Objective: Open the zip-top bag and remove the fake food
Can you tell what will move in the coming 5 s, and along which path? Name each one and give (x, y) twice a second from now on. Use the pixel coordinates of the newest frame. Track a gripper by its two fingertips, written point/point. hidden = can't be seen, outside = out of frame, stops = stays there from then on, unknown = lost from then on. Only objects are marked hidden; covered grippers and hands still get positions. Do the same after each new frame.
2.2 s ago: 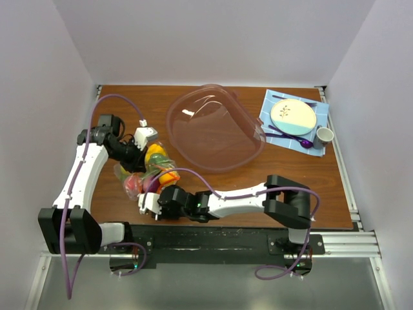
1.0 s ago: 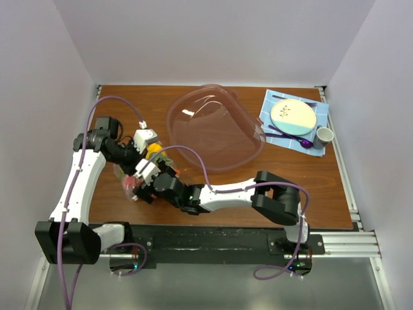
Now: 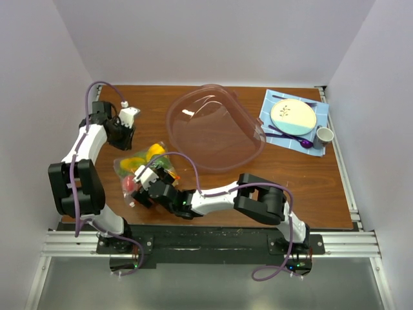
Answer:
clear zip-top bag with orange zipper: (145, 173) (145, 174) (142, 174) (138, 173) (141, 175) (149, 180) (149, 180) (149, 180) (148, 181) (146, 182) (145, 184)
purple toy onion: (148, 183) (148, 184) (155, 186) (165, 188) (175, 169) (205, 152) (214, 142) (226, 130) (226, 129) (220, 133) (218, 130)
pink toy peach: (131, 184) (132, 189) (139, 190) (148, 191) (153, 192) (163, 196) (164, 196) (162, 197) (160, 198) (162, 200) (175, 188)
orange-green toy mango: (132, 164) (134, 170) (133, 174) (132, 178) (136, 180) (147, 188) (148, 189) (147, 190) (145, 191) (143, 194) (146, 197)
yellow toy lemon: (168, 176) (169, 178) (164, 177) (157, 174) (161, 174) (170, 178) (171, 178) (171, 177) (172, 177) (172, 177) (167, 184)
light green toy cucumber: (129, 165) (130, 168) (129, 170) (127, 171) (130, 175) (137, 184) stops
dark green toy bell pepper: (162, 163) (161, 164) (154, 163) (145, 160) (148, 162) (157, 166) (157, 166) (156, 166) (156, 167) (155, 168) (154, 170)
yellow toy bell pepper: (156, 152) (155, 153) (147, 153) (137, 152) (139, 154) (144, 158) stops
green toy grapes: (128, 164) (128, 167) (125, 169) (121, 170) (124, 173) (128, 177) (128, 178) (128, 179) stops
robot's left gripper: (127, 146)/(131, 148) (135, 162)/(135, 163) (129, 165)/(129, 165) (118, 167)/(118, 167) (118, 172)/(118, 172) (123, 168)/(123, 168) (124, 171)/(124, 171) stops
robot's right gripper: (141, 192)/(156, 174) (140, 195)/(155, 177) (152, 195)/(161, 184) (167, 199)/(177, 187) (180, 134)/(195, 127) (197, 142)/(218, 134) (209, 151)/(209, 151) (177, 202)/(189, 186) (162, 210)/(174, 190) (154, 203)/(162, 190) (167, 187)/(178, 173)

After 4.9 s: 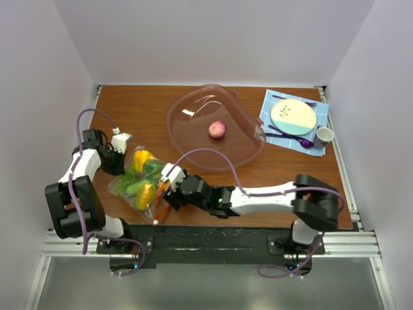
purple toy onion: (217, 130) (218, 132) (218, 134) (218, 135) (217, 137) (218, 138) (219, 139) stops
pink toy peach: (170, 196) (206, 132) hidden hidden (233, 132) (231, 129) stops
orange-green toy mango: (145, 196) (149, 198) (150, 199) (149, 199) (147, 200) (140, 204) (140, 207) (157, 191) (186, 149) hidden (206, 145)
yellow toy lemon: (166, 184) (168, 180) (169, 180) (169, 179) (169, 179) (168, 181) hidden (163, 189) (159, 188) (161, 188) (162, 187)
light green toy cucumber: (137, 187) (140, 188) (141, 189) (140, 189) (139, 189) (135, 191) (132, 193) (133, 195) stops
dark green toy bell pepper: (154, 170) (154, 170) (154, 170) (154, 170) (154, 171) (154, 173) (152, 176) (149, 178) stops
robot's right gripper: (166, 195)/(176, 181) (195, 129)/(216, 123) (203, 143)/(206, 141) (180, 195)/(182, 193) (154, 204)/(162, 189) (145, 211)/(150, 191) (137, 214)/(139, 198) (163, 214)/(167, 200) (192, 138)/(205, 130) (204, 138)/(225, 129) (176, 187)/(176, 187)

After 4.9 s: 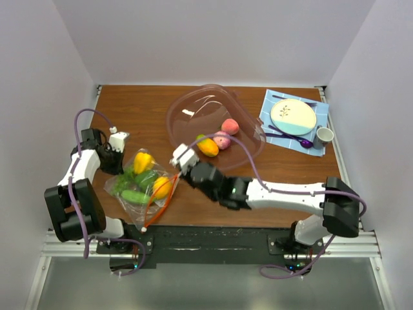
orange-green toy mango: (207, 145) (203, 144) (201, 144) (201, 144) (201, 144) (200, 142) (201, 139) stops
yellow toy lemon: (162, 187) (162, 187) hidden hidden (176, 162) (200, 160) hidden (212, 152) stops
robot's left gripper: (122, 172)/(122, 172) (122, 172)/(122, 172) (122, 173)/(122, 173) (122, 174)/(122, 174) (122, 174)/(122, 174) (122, 174)/(122, 174) (122, 174)/(122, 174) (122, 174)/(122, 174) (122, 174)/(122, 174) (124, 170)/(124, 170) (132, 175)/(132, 175)
robot's right gripper: (185, 165)/(186, 165) (161, 209)/(167, 198) (147, 197)/(162, 178) (159, 190)/(171, 176) (166, 180)/(179, 166) (192, 153)/(211, 143) (192, 150)/(206, 141) (181, 193)/(184, 189) (159, 200)/(162, 194) (151, 214)/(160, 194) (143, 211)/(151, 191)

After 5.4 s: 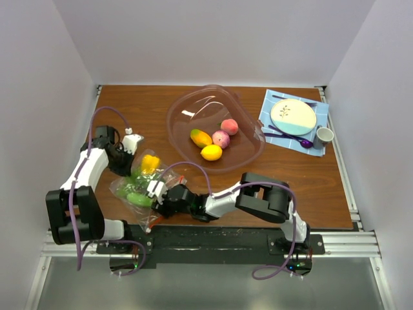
clear zip-top bag with orange zipper: (145, 188) (148, 181) (146, 180) (148, 179) (151, 184) (150, 186) (147, 187) stops
translucent pink plastic tub: (216, 129) (216, 129) (216, 129) (216, 129) (216, 129) (215, 129) (217, 133) (223, 141) (228, 147) stops
purple toy onion: (221, 139) (221, 139) (221, 139) (221, 139) (221, 139) (221, 139) (223, 145) (230, 154) (237, 158) stops
pink toy peach: (229, 127) (229, 127) (229, 127) (229, 127) (230, 127) (231, 128) (237, 136) (239, 156) (238, 172) stops
orange-green toy mango: (201, 138) (201, 138) (201, 138) (201, 138) (201, 138) (201, 138) (204, 140) (209, 148) (214, 152) (216, 149) (216, 149)
yellow toy lemon: (211, 152) (211, 152) (211, 152) (211, 152) (211, 152) (211, 152) (210, 158) (210, 166) (216, 166) (220, 162) (220, 162)
light green toy cucumber: (141, 200) (163, 192) (177, 174) (205, 118) (190, 124) (191, 124) (198, 124) (209, 134) (216, 142) stops
dark green toy bell pepper: (152, 181) (158, 168) (152, 168) (160, 168) (170, 180) (168, 180) stops
yellow toy bell pepper: (150, 164) (145, 158) (141, 158) (149, 156) (157, 172) (154, 172) stops
green toy grapes: (130, 183) (126, 174) (125, 177) (126, 169) (134, 174) (134, 177) stops
robot's left gripper: (129, 174)/(129, 174) (122, 164)/(122, 164) (120, 167)/(120, 167) (125, 157)/(125, 157) (128, 164)/(129, 164) (123, 169)/(123, 169) (114, 172)/(118, 173) (120, 176)/(121, 177) (121, 177)/(121, 177) (121, 177)/(123, 179) (121, 169)/(122, 169)
robot's right gripper: (154, 209)/(157, 200) (172, 204)/(172, 203) (190, 188)/(190, 187) (208, 135)/(211, 133) (201, 146)/(221, 135) (202, 161)/(221, 147) (187, 195)/(202, 177) (178, 201)/(191, 182) (183, 191)/(196, 172) (172, 210)/(182, 191) (180, 219)/(190, 201)

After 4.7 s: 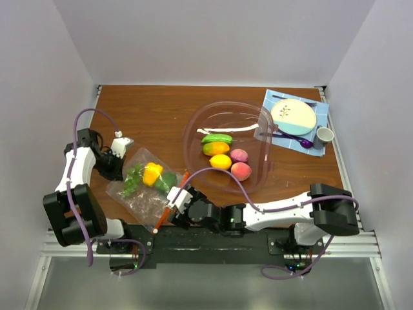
dark green toy bell pepper: (166, 182) (166, 182) (166, 182) (166, 182) (166, 183) (165, 184) (165, 185) (165, 189) hidden hidden (166, 194)
yellow toy bell pepper: (152, 174) (152, 174) (152, 174) (152, 174) (152, 173) (152, 173) (153, 173) (154, 174) (157, 174) (159, 171) (162, 172)
green toy grapes: (132, 180) (132, 180) (132, 180) (132, 180) (134, 183) (135, 186) (137, 189) (138, 190) (138, 190) (137, 190) (142, 192)
robot's left gripper: (122, 179)/(122, 179) (115, 163)/(128, 171) (122, 154)/(136, 162) (133, 156)/(136, 157) (137, 153)/(137, 153) (135, 150)/(135, 150) (136, 163)/(136, 163) (144, 171)/(144, 171) (148, 175)/(148, 175) (149, 174)/(149, 174) (153, 175)/(153, 175)
robot's right gripper: (174, 214)/(184, 195) (180, 221)/(190, 203) (180, 224)/(191, 206) (180, 223)/(191, 206) (193, 213)/(207, 198) (194, 218)/(207, 202) (170, 213)/(182, 195) (162, 205)/(176, 187) (156, 200)/(171, 183) (152, 198)/(167, 181) (155, 201)/(165, 187)

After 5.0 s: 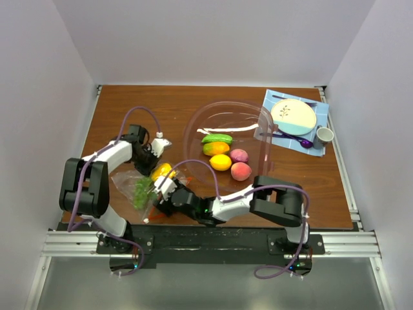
dark green toy bell pepper: (166, 194) (177, 189) (206, 132) (217, 127) (221, 130) (221, 130) (221, 130) (221, 130) (221, 130) (224, 130) (228, 129)
yellow toy bell pepper: (163, 172) (158, 172) (158, 172) (158, 172) (158, 172) (159, 173) (163, 174) (162, 181) (166, 189) (187, 160) (202, 138)
green toy grapes: (143, 192) (140, 190) (140, 190) (140, 190) (140, 190) (142, 191) (148, 195) (144, 194) (132, 189) stops
robot's left gripper: (152, 176)/(152, 176) (142, 170)/(142, 170) (142, 170)/(142, 170) (142, 170)/(142, 170) (142, 170)/(142, 170) (148, 173)/(148, 173) (156, 179)/(156, 179) (151, 177)/(151, 177) (136, 170)/(136, 170) (137, 170)/(137, 170) (133, 172)/(133, 172)
robot's right gripper: (159, 201)/(169, 187) (176, 197)/(188, 182) (199, 142)/(221, 132) (188, 160)/(203, 148) (176, 201)/(177, 199) (160, 191)/(173, 176) (160, 189)/(174, 172) (166, 185)/(167, 184) (174, 200)/(177, 196) (207, 152)/(217, 146) (192, 167)/(212, 153)

